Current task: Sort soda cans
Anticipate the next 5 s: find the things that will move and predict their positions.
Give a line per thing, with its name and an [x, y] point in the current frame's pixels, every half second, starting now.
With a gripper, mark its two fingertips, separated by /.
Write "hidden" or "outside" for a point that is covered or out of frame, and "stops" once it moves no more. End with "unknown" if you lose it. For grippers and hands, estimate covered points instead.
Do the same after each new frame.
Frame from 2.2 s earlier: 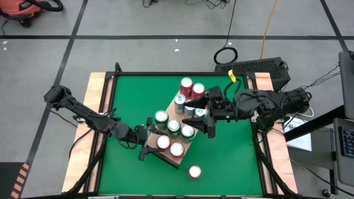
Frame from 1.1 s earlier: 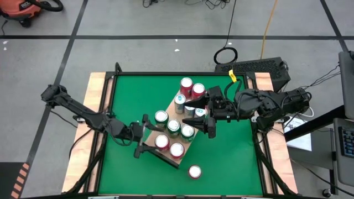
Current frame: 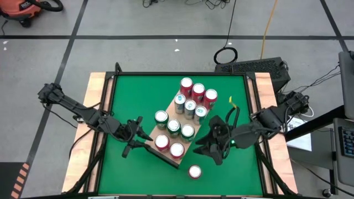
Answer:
robot's left gripper: [152, 142]/[150, 147] [155, 144]/[154, 148] [155, 144]/[153, 148] [155, 144]/[153, 148] [155, 145]/[153, 149] [156, 146]/[154, 150] [152, 141]/[150, 145] [146, 135]/[144, 139] [147, 133]/[144, 141] [147, 129]/[145, 139] [146, 128]/[145, 138]
robot's right gripper: [193, 151]/[195, 144] [187, 166]/[191, 160] [180, 165]/[185, 159] [180, 163]/[186, 158] [184, 169]/[189, 163] [185, 170]/[191, 165] [187, 178]/[193, 169] [194, 179]/[200, 164] [190, 177]/[195, 163] [193, 179]/[195, 164] [192, 180]/[194, 165]

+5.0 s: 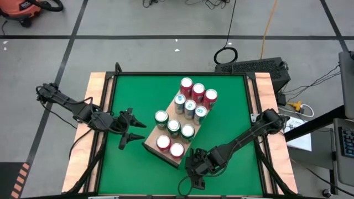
red Fanta can: hidden hidden [192, 180] [182, 157] [173, 133] [167, 116] [159, 108] [154, 107] [149, 100] [141, 88] [143, 84]
robot's left gripper: [146, 128]/[145, 138] [146, 127]/[145, 137] [146, 119]/[145, 129] [139, 106]/[137, 118] [140, 106]/[137, 117] [144, 103]/[140, 120] [150, 102]/[149, 121] [150, 100]/[150, 119] [146, 97]/[147, 113] [132, 76]/[139, 93] [133, 75]/[143, 91]
robot's right gripper: [192, 180]/[194, 165] [192, 183]/[194, 170] [191, 186]/[192, 171] [189, 171]/[188, 156] [174, 143]/[173, 125] [168, 123]/[168, 105] [160, 116]/[161, 99] [155, 115]/[155, 98] [153, 109]/[156, 92] [148, 90]/[156, 78] [137, 82]/[144, 71]

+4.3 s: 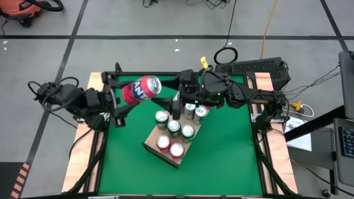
red Fanta can: [141, 90] [142, 85] [143, 81] [148, 78] [155, 93] [156, 97] [157, 101] [155, 94] [153, 87] [154, 82] [153, 79]
robot's left gripper: [135, 84]/[139, 101] [132, 75]/[142, 91] [133, 74]/[143, 90] [129, 70]/[133, 87] [130, 82]/[122, 91] [149, 101]/[144, 115] [156, 105]/[152, 119] [155, 106]/[151, 117] [146, 85]/[150, 101] [145, 81]/[152, 96] [142, 76]/[151, 89]
robot's right gripper: [152, 99]/[158, 84] [138, 85]/[145, 73] [138, 81]/[143, 71] [143, 78]/[147, 67] [152, 95]/[150, 81] [152, 103]/[151, 90] [152, 104]/[151, 91] [152, 102]/[151, 89] [150, 88]/[155, 79] [152, 70]/[159, 62] [152, 72]/[160, 63]

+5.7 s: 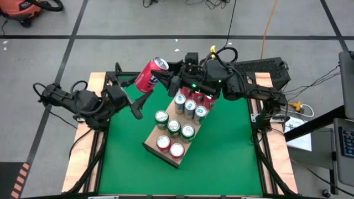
red Fanta can: [151, 75] [155, 80] [153, 95] [149, 106] [148, 110] [149, 113] [149, 112] [148, 110] [147, 108] [145, 116] [143, 123]
robot's left gripper: [143, 76]/[152, 90] [141, 85]/[142, 99] [122, 72]/[118, 86] [137, 96]/[131, 112] [149, 102]/[144, 117] [153, 105]/[148, 117] [154, 106]/[148, 122] [158, 107]/[153, 119] [156, 105]/[152, 118] [149, 111]/[140, 126] [145, 118]/[136, 131]
robot's right gripper: [153, 70]/[159, 64] [157, 73]/[163, 65] [153, 96]/[157, 84] [145, 110]/[149, 97] [145, 112]/[148, 97] [146, 112]/[149, 98] [146, 111]/[150, 98] [145, 110]/[150, 97] [146, 110]/[151, 94] [156, 113]/[159, 96] [157, 125]/[160, 109]

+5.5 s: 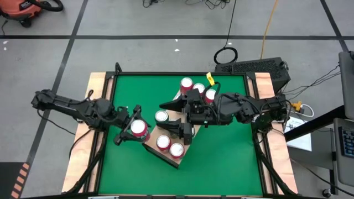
red Fanta can: [141, 130] [146, 133] [149, 135] [151, 136] [152, 136] stops
robot's left gripper: [150, 128]/[142, 140] [154, 129]/[148, 142] [158, 132]/[152, 144] [159, 133]/[153, 145] [160, 133]/[154, 145] [160, 131]/[154, 146] [153, 129]/[148, 144] [145, 128]/[141, 140] [145, 129]/[144, 134] [145, 135]/[145, 136] [146, 136]/[146, 136]
robot's right gripper: [157, 123]/[160, 107] [157, 123]/[160, 107] [157, 123]/[160, 108] [156, 121]/[159, 106] [156, 120]/[159, 105] [156, 120]/[160, 105] [156, 121]/[160, 106] [160, 129]/[165, 115] [167, 125]/[170, 114] stops

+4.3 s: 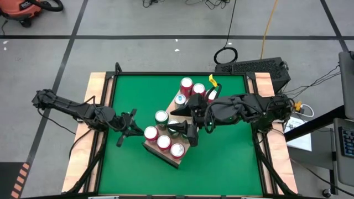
robot's left gripper: [145, 135]/[144, 136] [146, 136]/[146, 136] [141, 133]/[141, 134] [130, 119]/[130, 119] [130, 112]/[129, 112] [130, 109]/[130, 109] [137, 117]/[137, 117] [138, 117]/[138, 117] [139, 122]/[139, 123] [140, 133]/[139, 133] [140, 135]/[140, 136]
robot's right gripper: [168, 125]/[171, 114] [168, 125]/[171, 114] [168, 126]/[170, 114] [177, 113]/[177, 109] [214, 107]/[214, 107] [229, 110]/[229, 110] [216, 125]/[216, 125] [213, 136]/[213, 136] [214, 139]/[214, 139] [217, 148]/[217, 148] [217, 145]/[217, 145]

